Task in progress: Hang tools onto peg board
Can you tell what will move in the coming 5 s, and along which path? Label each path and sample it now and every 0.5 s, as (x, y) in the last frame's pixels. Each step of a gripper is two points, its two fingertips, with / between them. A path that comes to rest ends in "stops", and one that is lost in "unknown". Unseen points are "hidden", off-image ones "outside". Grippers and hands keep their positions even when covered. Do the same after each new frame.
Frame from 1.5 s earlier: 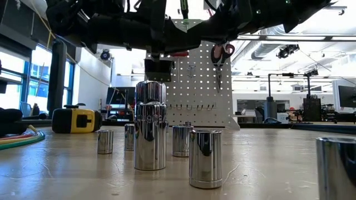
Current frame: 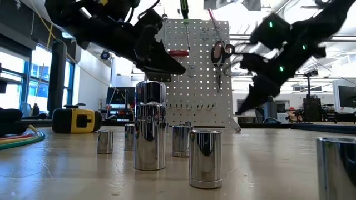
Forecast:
small chrome socket: (238, 129) (241, 129) (244, 129) (246, 129) (245, 129) (243, 128) (233, 122) (200, 78) (172, 53) (158, 51) (159, 52)
robot's left gripper: (183, 73)/(184, 71) (182, 76)/(185, 74) (182, 76)/(185, 74) (182, 76)/(184, 74) (182, 76)/(185, 74) (182, 76)/(184, 74) (179, 83)/(181, 81) (165, 101)/(166, 102) (159, 106)/(159, 107) stops
robot's right gripper: (238, 112)/(239, 111) (250, 125)/(249, 124) (253, 127)/(252, 126) (247, 123)/(246, 122) (246, 128)/(245, 126) (244, 135)/(244, 134) (236, 129)/(236, 129) (194, 81)/(195, 82) (168, 41)/(169, 42) (154, 50)/(155, 50) (160, 54)/(161, 54)

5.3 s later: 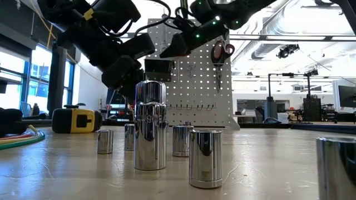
small chrome socket: (166, 127) (166, 127) (166, 127) (167, 127) (167, 127) (167, 127) (168, 126) (168, 126) (165, 99) (160, 62) (161, 58)
robot's left gripper: (158, 105)/(158, 106) (153, 100)/(154, 103) (155, 108)/(156, 109) (159, 122)/(162, 123) (161, 129)/(164, 130) (168, 123)/(171, 123) (168, 125)/(170, 126) (169, 125)/(170, 125) (166, 104)/(167, 104) (156, 42)/(157, 41) (160, 53)/(161, 53)
robot's right gripper: (160, 56)/(163, 56) (168, 40)/(168, 40) (202, 64)/(197, 65) (223, 97)/(216, 98) (229, 110)/(222, 110) (224, 109)/(218, 109) (222, 108)/(216, 108) (222, 108)/(216, 108) (223, 108)/(217, 109) (219, 106)/(214, 107) (218, 106)/(212, 106)

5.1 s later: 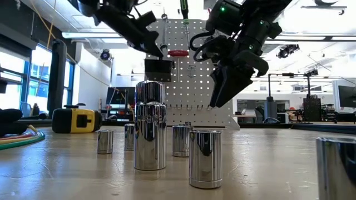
robot's left gripper: (161, 55)/(162, 56) (159, 55)/(163, 55) (163, 50)/(164, 50) (158, 69)/(159, 69) (151, 96)/(154, 97) (160, 123)/(163, 124) (163, 128)/(166, 129) (165, 129)/(165, 130) (162, 105)/(163, 105) (156, 44)/(157, 44) (159, 55)/(159, 55)
robot's right gripper: (218, 106)/(212, 106) (214, 104)/(209, 104) (214, 104)/(209, 104) (213, 103)/(208, 103) (209, 101)/(204, 101) (211, 101)/(206, 102) (211, 102)/(206, 102) (210, 101)/(205, 102) (210, 101)/(205, 102) (208, 100)/(203, 100) (208, 100)/(203, 100)

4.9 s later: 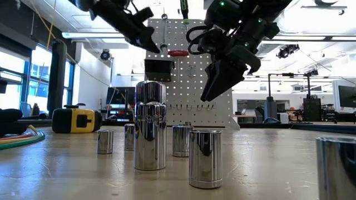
small chrome socket: (181, 128) (181, 128) (181, 128) (181, 128) (181, 128) (181, 128) (181, 128) (181, 128) (180, 122) (173, 93) (167, 64)
robot's left gripper: (158, 52)/(159, 52) (159, 59)/(161, 60) (158, 54)/(161, 54) (168, 48)/(167, 44) (168, 98)/(168, 99) (171, 125)/(173, 127) (176, 126)/(178, 127) (182, 132)/(185, 132) (180, 136)/(181, 136) (169, 109)/(169, 110) (160, 46)/(161, 46)
robot's right gripper: (208, 100)/(203, 100) (207, 99)/(202, 99) (214, 104)/(209, 104) (219, 106)/(213, 106) (219, 106)/(213, 106) (220, 105)/(214, 106) (218, 105)/(212, 105) stops

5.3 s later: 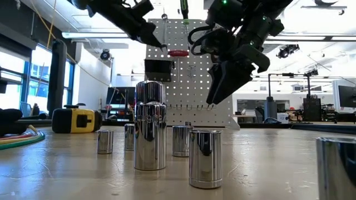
small chrome socket: (163, 47) (161, 55) hidden hidden hidden hidden hidden hidden hidden hidden hidden
small chrome socket: (188, 126) (188, 126) (188, 126) (188, 126) (188, 126) (188, 126) (188, 126) hidden hidden hidden (155, 42)
robot's left gripper: (159, 45)/(160, 46) (159, 57)/(161, 58) (160, 53)/(163, 55) (161, 50)/(163, 50) (166, 55)/(166, 54) (174, 110)/(175, 113) (187, 127)/(189, 130) (189, 126)/(190, 128) (179, 120)/(179, 120) (158, 34)/(159, 35) (158, 48)/(159, 49)
robot's right gripper: (215, 103)/(209, 103) (215, 103)/(209, 103) (215, 103)/(210, 103) (216, 103)/(210, 103) (226, 108)/(219, 108) (237, 112)/(229, 113) (240, 112)/(231, 112) (238, 111)/(229, 112) (239, 112)/(230, 112) (236, 111)/(228, 111) (235, 111)/(227, 111)

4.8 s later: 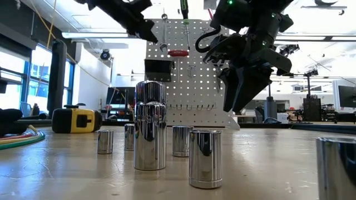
short chrome socket: (105, 142) (105, 142) (105, 142) (105, 142) (105, 142) (105, 142) (106, 141) (108, 140) (115, 138) (123, 137) (123, 137)
robot's left gripper: (155, 40)/(157, 41) (160, 58)/(161, 60) (158, 54)/(161, 57) (151, 32)/(151, 30) (121, 59)/(113, 52) (103, 103)/(85, 94) (105, 135)/(95, 133) (111, 142)/(106, 144) (113, 140)/(112, 141) (112, 130)/(112, 130) (114, 133)/(109, 135)
robot's right gripper: (235, 111)/(227, 111) (234, 111)/(226, 110) (233, 110)/(225, 110) (230, 109)/(222, 109) (223, 105)/(215, 105) (221, 104)/(213, 104) (225, 104)/(215, 103) stops

